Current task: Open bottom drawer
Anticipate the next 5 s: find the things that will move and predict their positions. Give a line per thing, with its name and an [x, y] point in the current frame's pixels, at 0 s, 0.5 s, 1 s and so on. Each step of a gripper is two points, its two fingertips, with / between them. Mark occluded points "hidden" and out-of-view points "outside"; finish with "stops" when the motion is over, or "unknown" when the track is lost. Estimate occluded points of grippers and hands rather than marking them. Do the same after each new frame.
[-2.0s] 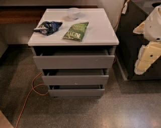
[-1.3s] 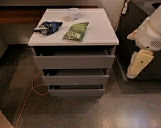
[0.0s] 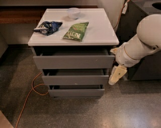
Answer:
white gripper with yellow fingers: [111, 51]/[111, 83] [107, 54]/[106, 86] [99, 61]/[99, 91] [93, 67]/[93, 94] [90, 70]/[90, 97] [87, 74]/[88, 99] [86, 76]/[87, 101] [84, 78]/[86, 102] [83, 81]/[85, 104] [81, 83]/[84, 105] [81, 85]/[84, 107]

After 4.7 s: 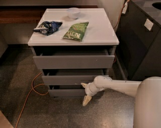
white gripper with yellow fingers: [81, 83]/[84, 105] [81, 86]/[84, 107] [82, 87]/[85, 107] [83, 87]/[86, 107] [84, 88]/[87, 107] [84, 88]/[88, 106] [86, 87]/[89, 104] [87, 85]/[90, 103] [88, 85]/[91, 102] [88, 86]/[89, 99] [87, 88]/[88, 97]

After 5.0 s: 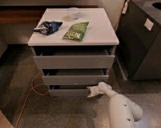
gray drawer: [76, 91] [76, 92] [76, 93] [76, 94] [76, 95] [76, 96] [76, 96] stops
white gripper with yellow fingers: [87, 88]/[88, 97] [87, 90]/[87, 96] [86, 91]/[87, 97] [85, 93]/[85, 98] [84, 96]/[85, 101] [84, 97]/[85, 102] [84, 98]/[84, 102] [84, 99]/[84, 103] [84, 100]/[84, 104] stops

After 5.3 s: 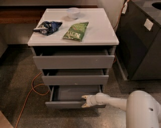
gray drawer: [76, 97] [76, 97] [76, 97] [76, 97] [76, 97] [76, 97] [76, 97] [76, 97] [76, 98] [76, 99] [76, 100]
white gripper with yellow fingers: [82, 97]/[82, 107] [82, 91]/[81, 107] [81, 93]/[80, 101] [83, 95]/[83, 96] [84, 94]/[84, 95] [84, 95]/[84, 96] [84, 95]/[84, 96] [83, 97]/[83, 98] [83, 99]/[83, 100] [83, 102]/[83, 103] [82, 104]/[82, 105]

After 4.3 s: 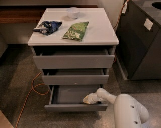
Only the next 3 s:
gray drawer: [76, 99] [76, 100] [76, 101] [76, 103] stops
white gripper with yellow fingers: [83, 101]/[83, 102] [82, 103]/[82, 104] [82, 106]/[82, 107] [81, 108]/[81, 110] [81, 109]/[81, 110] [81, 106]/[81, 108] [81, 102]/[81, 103]

